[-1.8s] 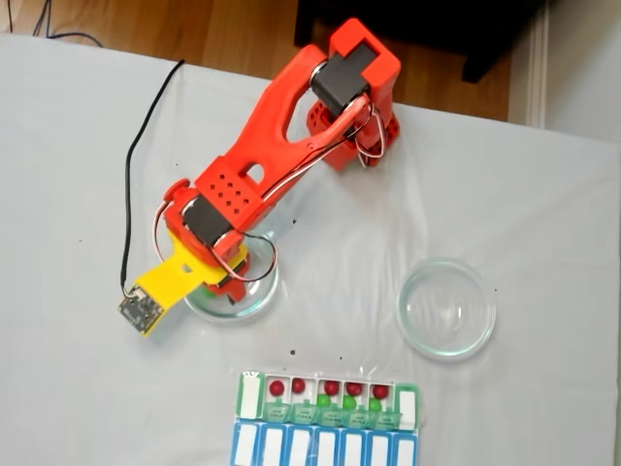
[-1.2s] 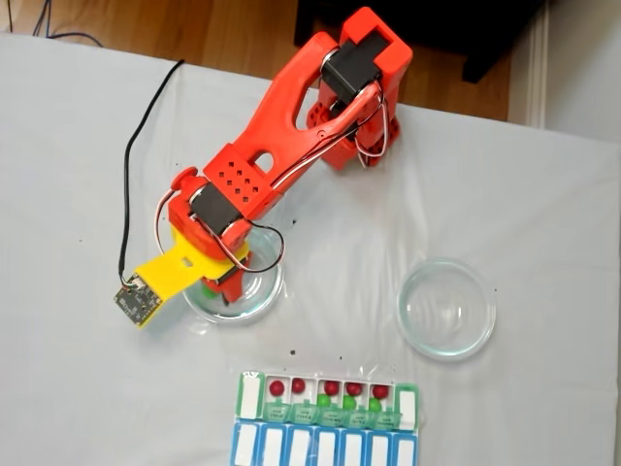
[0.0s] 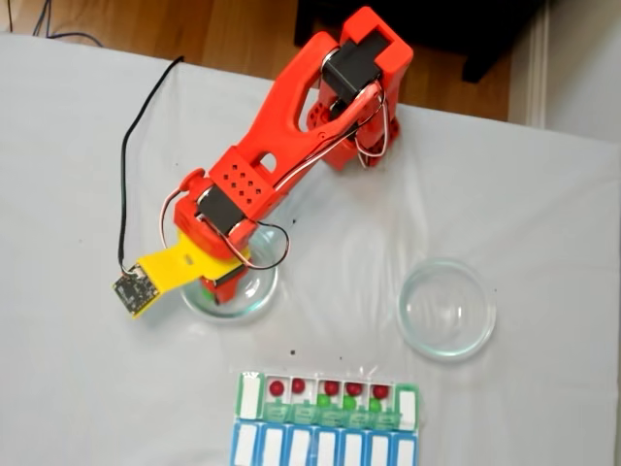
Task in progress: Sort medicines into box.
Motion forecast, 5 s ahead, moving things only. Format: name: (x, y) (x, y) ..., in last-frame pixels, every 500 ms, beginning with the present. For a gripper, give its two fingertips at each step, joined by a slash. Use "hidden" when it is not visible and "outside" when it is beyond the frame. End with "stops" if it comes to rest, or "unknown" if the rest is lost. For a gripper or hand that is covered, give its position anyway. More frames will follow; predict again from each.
green pill: (208, 290) (209, 286) (208, 284) (204, 283) (203, 282) (203, 282) (204, 283) (203, 284) (203, 285) (203, 285) (204, 278)
robot gripper: (217, 304)/(210, 273) (213, 300)/(209, 273) (211, 296)/(209, 273) (210, 292)/(209, 272) (211, 293)/(209, 272) (212, 298)/(209, 272) (212, 301)/(208, 272) (207, 300)/(206, 272) (203, 299)/(205, 272) (203, 298)/(205, 272) (198, 289)/(205, 271)

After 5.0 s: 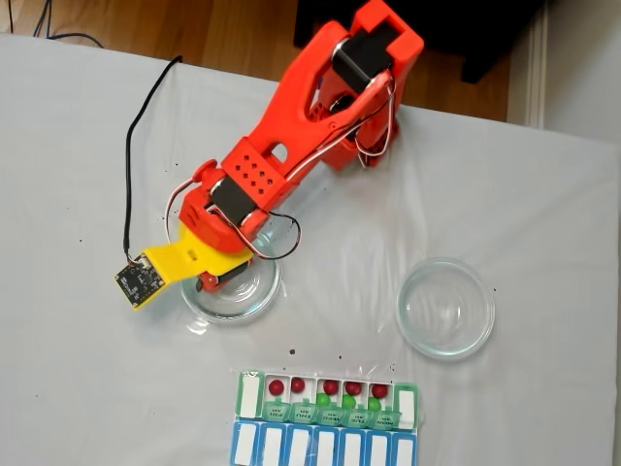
green pill: (204, 278) hidden hidden (208, 264) hidden hidden hidden hidden hidden hidden hidden
robot gripper: (198, 289)/(205, 271) (212, 298)/(209, 268) (223, 301)/(213, 264) (224, 297)/(213, 259) (224, 298)/(213, 258) (223, 302)/(212, 261) (220, 305)/(209, 265) (218, 308)/(206, 268) (214, 307)/(204, 270) (210, 302)/(203, 270) (205, 295)/(203, 270)

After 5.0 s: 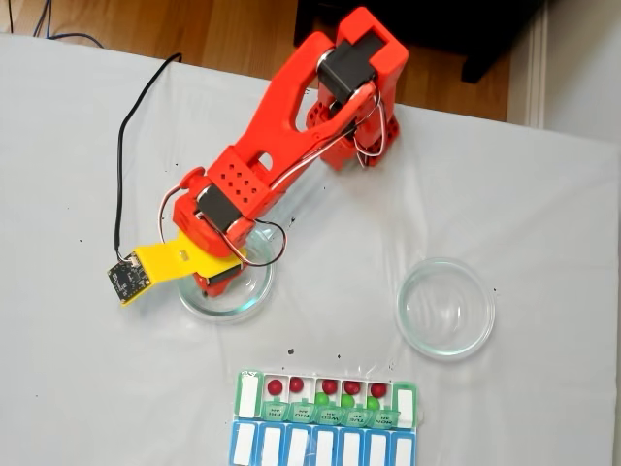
robot gripper: (205, 295)/(203, 270) (206, 291)/(204, 268) (207, 286)/(205, 267) (211, 273)/(209, 255) (231, 277)/(229, 259) (266, 316)/(265, 298) (287, 356)/(286, 338) (303, 386)/(302, 368) (308, 402)/(307, 383) (307, 410)/(306, 389) (305, 416)/(303, 392)

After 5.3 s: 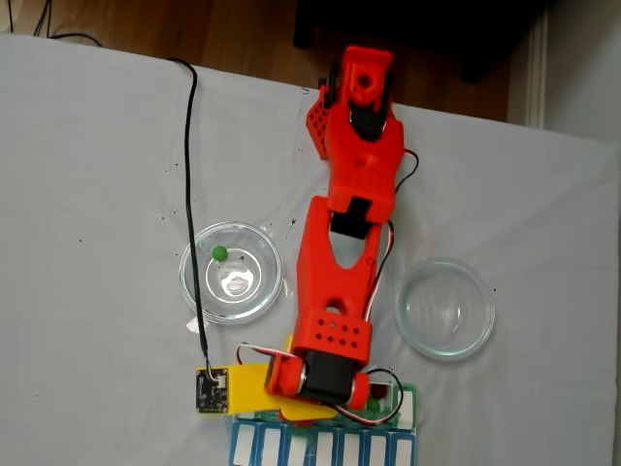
green pill: (219, 253) (219, 253) hidden hidden hidden hidden hidden hidden hidden (212, 290) (212, 291)
robot gripper: (304, 420)/(302, 393) (251, 358)/(249, 333) (227, 294)/(222, 268) (229, 287)/(219, 258) (236, 293)/(220, 262) (237, 294)/(220, 259) (237, 295)/(221, 259) (235, 298)/(221, 262) (235, 302)/(222, 265) (231, 311)/(217, 273) (223, 313)/(213, 274)

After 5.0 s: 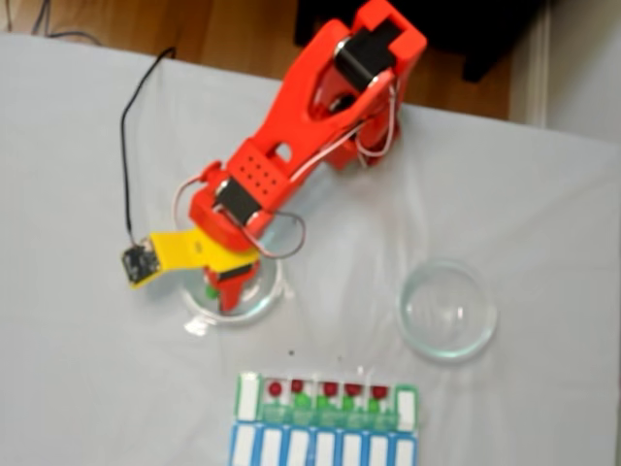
green pill: (212, 291) (213, 291) (217, 295) (215, 293) (215, 292) (214, 290) (213, 283) (213, 279) stops
robot gripper: (223, 313)/(213, 274) (219, 310)/(213, 272) (216, 310)/(213, 272) (215, 307)/(212, 272) (219, 307)/(213, 271) (216, 304)/(213, 271) (213, 297)/(213, 271) (211, 293)/(213, 271) stops

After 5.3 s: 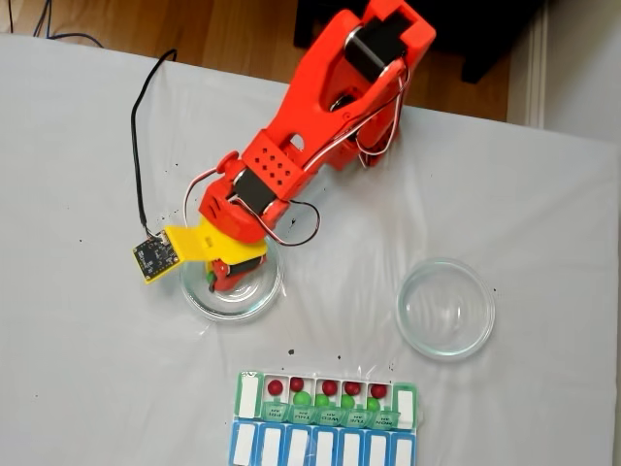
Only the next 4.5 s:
robot gripper: (212, 289)/(213, 270) (211, 285)/(212, 266) (207, 271)/(208, 252) (227, 294)/(227, 276) (253, 343)/(253, 325) (265, 367)/(265, 349) (271, 385)/(271, 368) (273, 399)/(272, 380) (275, 410)/(273, 387) (279, 412)/(278, 385)

